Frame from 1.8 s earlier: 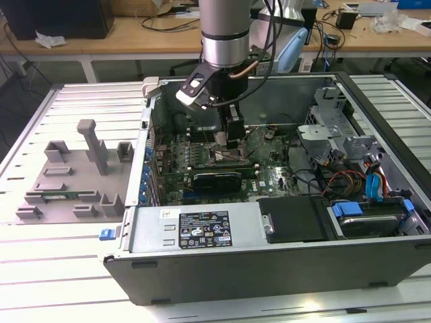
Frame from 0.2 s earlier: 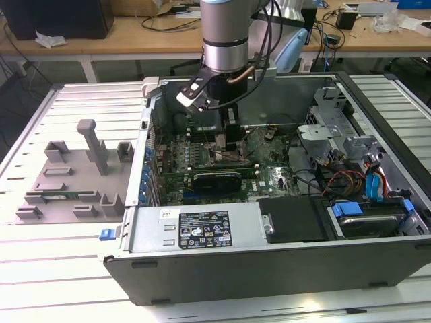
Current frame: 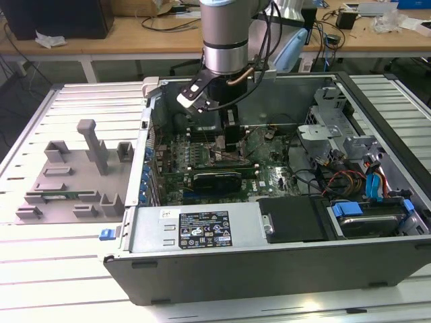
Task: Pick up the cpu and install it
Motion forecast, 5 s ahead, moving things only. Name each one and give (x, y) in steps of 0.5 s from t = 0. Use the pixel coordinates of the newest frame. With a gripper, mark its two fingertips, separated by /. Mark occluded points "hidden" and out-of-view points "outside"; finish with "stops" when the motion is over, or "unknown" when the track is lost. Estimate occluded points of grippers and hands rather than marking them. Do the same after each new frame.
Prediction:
gripper: (231, 151)/(228, 138) (230, 153)/(228, 140) (230, 155)/(228, 143) (230, 157)/(228, 144) stops

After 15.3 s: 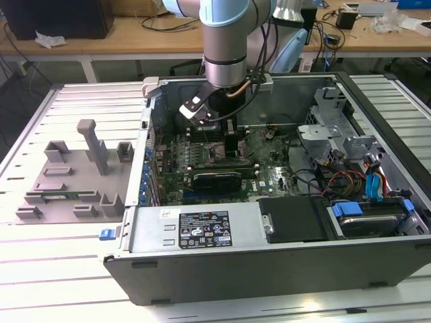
gripper: (230, 158)/(228, 143) (229, 155)/(228, 147) (229, 151)/(229, 151) (228, 151)/(228, 151) (228, 152)/(228, 151) (228, 152)/(228, 151) (228, 152)/(228, 152) (228, 152)/(228, 152) (228, 150)/(228, 150) (228, 145)/(228, 145) (229, 138)/(229, 138)

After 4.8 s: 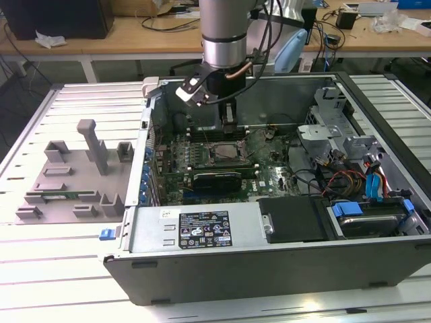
gripper: (228, 142)/(228, 141) (229, 133)/(229, 133) (229, 132)/(229, 132) (229, 132)/(229, 132) (229, 132)/(229, 132) (229, 132)/(229, 132) (229, 132)/(229, 132) (229, 130)/(229, 130) (229, 127)/(229, 127) stops

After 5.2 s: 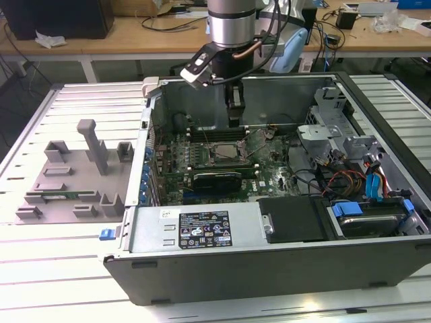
gripper: (234, 127)/(234, 127) (241, 127)/(241, 127) (249, 127)/(249, 127) (255, 128)/(255, 128) (256, 128)/(256, 128) (260, 128)/(260, 128) (266, 128)/(266, 128) (268, 129)/(267, 128) (270, 130)/(270, 130) (272, 133)/(272, 133) (272, 137)/(272, 137)

